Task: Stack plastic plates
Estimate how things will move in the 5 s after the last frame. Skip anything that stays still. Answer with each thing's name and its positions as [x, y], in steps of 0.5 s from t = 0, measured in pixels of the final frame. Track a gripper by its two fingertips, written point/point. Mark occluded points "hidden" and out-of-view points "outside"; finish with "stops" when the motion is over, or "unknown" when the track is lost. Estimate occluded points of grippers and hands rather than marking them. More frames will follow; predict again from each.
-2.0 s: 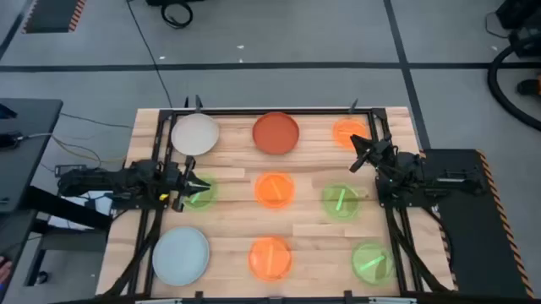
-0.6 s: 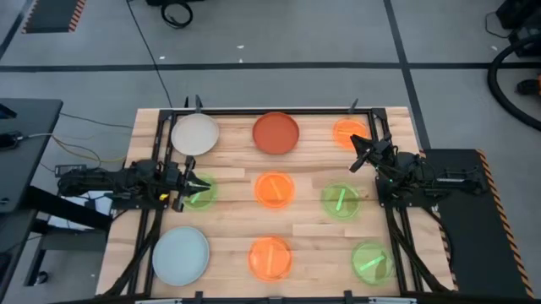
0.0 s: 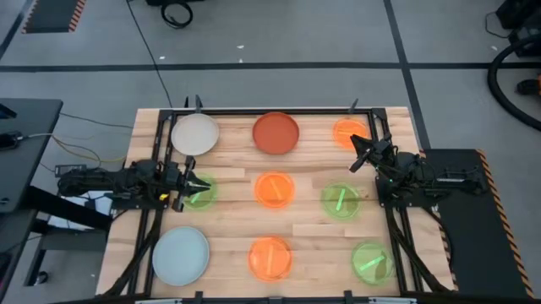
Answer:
robot's left gripper: [211, 186]/[210, 189] [211, 186]/[210, 189] [211, 186]/[210, 189] [202, 173]/[201, 175] [202, 198]/[202, 198] [217, 226]/[217, 226] [205, 273]/[205, 273] [197, 295]/[197, 295] [189, 276]/[191, 284] [194, 271]/[198, 283] [194, 266]/[195, 267]

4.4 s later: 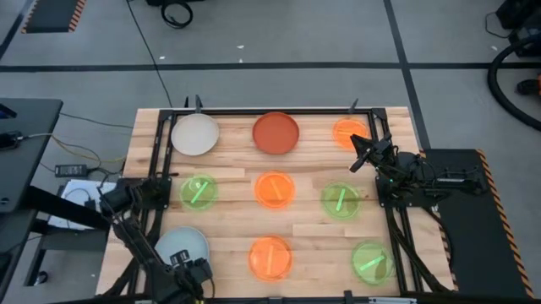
light blue plate: [182, 255] [184, 253] [187, 252] [201, 243] [225, 212] [250, 167] [276, 123] [279, 120] [276, 126] [275, 130] [273, 132]
robot's left gripper: [193, 273]/[197, 284] [195, 268]/[196, 271] [191, 269]/[191, 270] [193, 275]/[193, 277] [229, 226]/[229, 227] [261, 165]/[261, 166] [269, 130]/[269, 130] [271, 143]/[270, 144] [273, 145]/[272, 145] [271, 148]/[270, 150] [269, 145]/[268, 151]

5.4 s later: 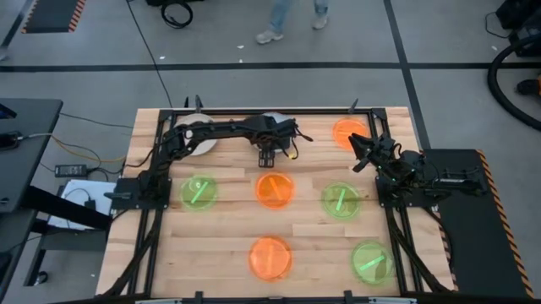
off-white plate: [194, 134] [194, 134] [194, 134] [194, 134] [194, 134] [203, 136] [230, 137] [265, 124] [272, 128] stops
robot's left gripper: [269, 142]/[268, 152] [248, 134]/[251, 144] [202, 138]/[208, 146] [204, 146]/[210, 153] [206, 149]/[208, 152] [212, 153]/[212, 154] [221, 156]/[220, 157] [258, 140]/[258, 141] [262, 147]/[262, 148] stops

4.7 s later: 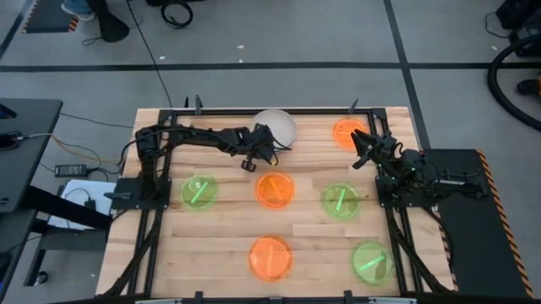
translucent orange plate: [274, 189] [274, 189] [274, 189] [274, 189] [274, 189] [274, 189] [274, 188] [274, 187] [284, 181] [328, 154] [348, 135]
robot's left gripper: [264, 148]/[263, 150] [266, 148]/[264, 152] [253, 154]/[252, 160] [256, 182]/[256, 187] [250, 199]/[249, 204] [245, 199]/[244, 204] stops
robot's right gripper: [352, 133]/[355, 129] [352, 132]/[356, 128] [339, 149]/[344, 140] [314, 175]/[316, 164] [285, 216]/[285, 206] [283, 211]/[282, 205] [286, 202]/[285, 198] [286, 201]/[285, 201] [290, 199]/[290, 199] [328, 168]/[328, 168] [343, 143]/[344, 143]

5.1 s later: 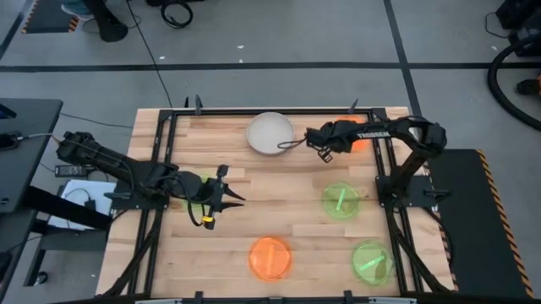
translucent orange plate: [270, 258] [270, 258] [270, 258] [270, 258] [270, 258] [270, 258] [270, 258] [270, 258] [270, 258] [267, 257] [275, 236]
robot's left gripper: [246, 200]/[245, 204] [246, 200]/[245, 204] [246, 200]/[245, 204] [246, 200]/[245, 204] [246, 200]/[245, 204] [242, 216]/[241, 221] [242, 219]/[240, 224] [243, 215]/[242, 220] stops
robot's right gripper: [342, 141]/[342, 141] [339, 142]/[339, 142] [338, 142]/[340, 141] [336, 140]/[339, 137] [322, 156]/[324, 153] [298, 229]/[297, 224] [296, 287]/[294, 282] [289, 276]/[284, 270] [288, 267]/[284, 263] [287, 262]/[284, 260] [286, 256]/[286, 256]

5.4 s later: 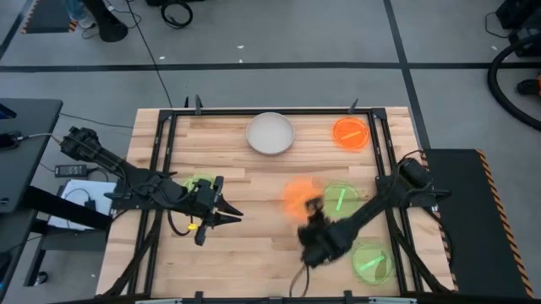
translucent orange plate: [303, 198] [354, 144] [351, 133] stops
robot's left gripper: [243, 215]/[242, 220] [243, 215]/[242, 220] [243, 215]/[242, 220] [243, 215]/[242, 220] [245, 209]/[244, 214] [246, 207]/[245, 212] [246, 207]/[245, 211] [246, 207]/[245, 211] [244, 213]/[243, 218] [238, 227]/[236, 232] [238, 227]/[236, 232]
robot's right gripper: [310, 216]/[310, 216] [351, 164]/[351, 164] [345, 145]/[345, 145] [341, 139]/[341, 139] [341, 142]/[341, 142] [342, 141]/[343, 140] [343, 146]/[346, 141] [333, 208]/[337, 203] [334, 224]/[336, 218] [334, 218]/[335, 214] [332, 217]/[334, 214]

